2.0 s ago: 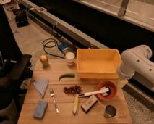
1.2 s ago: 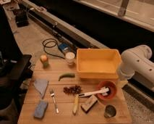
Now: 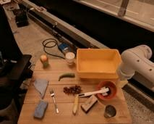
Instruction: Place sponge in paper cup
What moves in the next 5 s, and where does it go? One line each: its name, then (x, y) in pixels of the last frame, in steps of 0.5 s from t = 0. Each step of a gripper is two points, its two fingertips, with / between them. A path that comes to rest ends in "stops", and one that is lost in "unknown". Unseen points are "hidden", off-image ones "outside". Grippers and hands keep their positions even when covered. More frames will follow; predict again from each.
robot's right gripper: (119, 88)/(116, 74) (119, 86)/(113, 71) (105, 85)/(94, 72) (103, 85)/(91, 73) (107, 83)/(94, 73) (93, 81)/(79, 74) (87, 82)/(73, 74) (82, 80)/(68, 73) (68, 83)/(53, 79) (63, 94)/(48, 90) (63, 93)/(48, 90)

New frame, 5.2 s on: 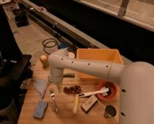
blue sponge: (41, 110) (41, 110) (41, 110) (41, 110) (40, 110) (40, 110) (41, 105) (46, 91) (53, 83) (57, 79) (59, 67)
robot's right gripper: (61, 93)/(46, 89) (53, 98)/(39, 95) (50, 100)/(35, 97) (49, 103)/(34, 100) (48, 107)/(33, 104) (44, 108)/(36, 107) (43, 103)/(42, 103) (48, 89)/(47, 89) (59, 78)/(58, 77) (59, 77)/(58, 77) (61, 67)/(60, 66)

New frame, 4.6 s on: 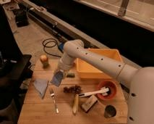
blue sponge: (57, 78) (59, 64) (60, 48) (61, 48) (66, 47) (68, 48) (69, 49) (69, 50) (69, 52) (70, 52) (71, 53)
robot's right gripper: (59, 77)/(58, 76) (61, 62)/(61, 62) (62, 48)/(61, 47) (63, 47)/(62, 46) (69, 44)/(68, 44) (73, 45)/(72, 45) (72, 47)/(71, 47) (72, 49)/(71, 48) (72, 50)/(72, 49) (76, 53)/(70, 49) (78, 54)/(68, 48)

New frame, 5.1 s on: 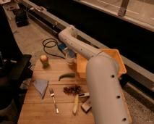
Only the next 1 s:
robot's right gripper: (78, 54)/(68, 48) (78, 54)/(68, 48) (82, 51)/(73, 44)

